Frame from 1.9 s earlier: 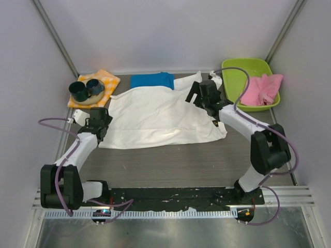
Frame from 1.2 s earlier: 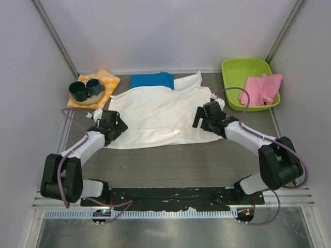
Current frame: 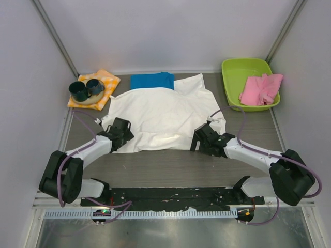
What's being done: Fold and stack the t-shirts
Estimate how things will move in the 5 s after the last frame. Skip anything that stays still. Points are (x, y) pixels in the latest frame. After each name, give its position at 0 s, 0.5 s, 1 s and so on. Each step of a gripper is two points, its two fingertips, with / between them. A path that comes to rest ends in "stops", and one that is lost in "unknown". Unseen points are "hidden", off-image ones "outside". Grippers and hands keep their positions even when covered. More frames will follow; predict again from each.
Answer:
white t-shirt: (165, 118) (164, 121) (164, 121) (165, 121) (165, 121) (168, 127) (170, 135) (170, 138) stops
robot's left gripper: (114, 147)/(128, 137) (109, 161)/(123, 149) (109, 150)/(124, 138) (117, 154)/(132, 144) (119, 151)/(134, 142) (118, 157)/(133, 149) (114, 165)/(130, 156) (117, 148)/(133, 138) (119, 145)/(136, 136) stops
robot's right gripper: (194, 148)/(211, 152) (199, 150)/(217, 154) (186, 140)/(203, 143) (186, 139)/(203, 142) (186, 142)/(202, 144) (185, 153)/(202, 155) (188, 165)/(205, 168) (189, 155)/(205, 156) (196, 156)/(206, 157) (197, 159)/(199, 159) (193, 148)/(193, 148)

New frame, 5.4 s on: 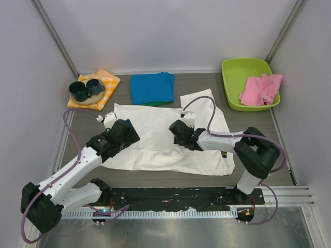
robot's left gripper: (119, 144)/(136, 136) (117, 146)/(134, 137) (119, 146)/(136, 137) (118, 145)/(135, 137) (117, 146)/(134, 138) (117, 136)/(133, 127) (113, 115)/(127, 105) (120, 120)/(133, 111) (111, 104)/(125, 96) (111, 110)/(123, 104) (117, 106)/(117, 106)
robot's right gripper: (178, 139)/(185, 139) (179, 118)/(197, 119) (187, 132)/(205, 135) (183, 131)/(199, 134) (187, 118)/(203, 122) (196, 95)/(213, 100) (208, 83)/(223, 89) (190, 103)/(205, 107) (199, 93)/(214, 98) (197, 95)/(212, 100) (197, 96)/(212, 101)

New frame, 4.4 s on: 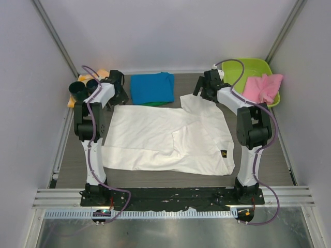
white t-shirt: (170, 138) (170, 138) (170, 138) (170, 138) (170, 138) (170, 138) (170, 137) (170, 141) (168, 147) (168, 150) (167, 150)
robot's left gripper: (110, 110)/(123, 104) (117, 106)/(118, 106) (116, 108)/(117, 107) (116, 108)/(116, 108) (115, 108)/(115, 108) (113, 107)/(113, 107) (110, 109)/(110, 109) (107, 115)/(107, 115) (104, 133)/(104, 133) (102, 137)/(103, 137) (96, 145)/(109, 132)
robot's right gripper: (197, 94)/(212, 99) (197, 96)/(212, 101) (202, 88)/(216, 94) (206, 89)/(215, 94) (210, 92)/(210, 92) (213, 94)/(213, 94) (224, 79)/(224, 80) (232, 96)/(232, 96) (235, 119)/(235, 119) (222, 140)/(222, 140) (209, 151)/(219, 154)

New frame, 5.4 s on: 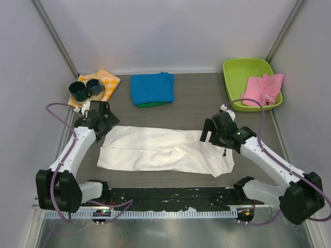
robot's left gripper: (102, 136)/(115, 123) (117, 134)/(132, 124) (117, 133)/(132, 124) (117, 133)/(132, 124) (117, 134)/(132, 125) (116, 136)/(131, 126) (116, 136)/(131, 126) (116, 136)/(131, 126) (116, 137)/(131, 128) stops
robot's right gripper: (202, 139)/(219, 143) (196, 142)/(211, 146) (193, 146)/(200, 147) (191, 143)/(194, 143) (186, 152)/(187, 152) (169, 163)/(186, 157) (189, 142)/(207, 141) (197, 149)/(215, 148) (198, 155)/(216, 154) (198, 166)/(216, 164) (197, 162)/(216, 162)

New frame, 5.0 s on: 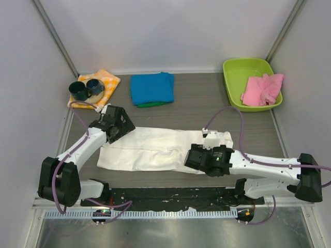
white t-shirt: (167, 150) (167, 150) (167, 150) (168, 137) (165, 127) (167, 123) (182, 132) (187, 137) (191, 142) (194, 145) (193, 144)
robot's left gripper: (117, 138)/(132, 129) (118, 139)/(133, 129) (118, 140)/(132, 130) (117, 142)/(132, 132) (120, 143)/(134, 133) (126, 141)/(141, 132) (153, 165)/(169, 161) (187, 183)/(207, 184) (185, 177)/(206, 179) (144, 152)/(164, 149) (132, 144)/(152, 139)
robot's right gripper: (196, 160)/(216, 161) (198, 130)/(215, 135) (188, 131)/(204, 136) (187, 106)/(201, 113) (170, 84)/(183, 91) (178, 65)/(194, 72) (189, 79)/(205, 85) (203, 81)/(221, 88) (201, 98)/(219, 103) (186, 111)/(201, 115) (181, 108)/(195, 112)

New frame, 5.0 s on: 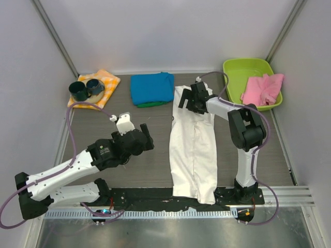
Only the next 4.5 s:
white t-shirt: (193, 144) (193, 139) (192, 133) (191, 131) (191, 131) (191, 131) (190, 131) (188, 132) (188, 132) (187, 136)
robot's left gripper: (132, 144)/(151, 139) (136, 144)/(153, 138) (141, 155)/(157, 149) (161, 170)/(178, 167) (161, 178)/(176, 173) (171, 175)/(178, 173) (170, 175)/(170, 175) (166, 174)/(166, 174) (165, 174)/(166, 174) (165, 177)/(165, 177)
robot's right gripper: (180, 107)/(195, 111) (177, 94)/(191, 98) (190, 93)/(205, 97) (202, 137)/(220, 142) (206, 154)/(222, 160) (207, 157)/(222, 163) (207, 166)/(220, 171) (199, 177)/(211, 181) (201, 182)/(204, 183) (200, 187)/(200, 187)

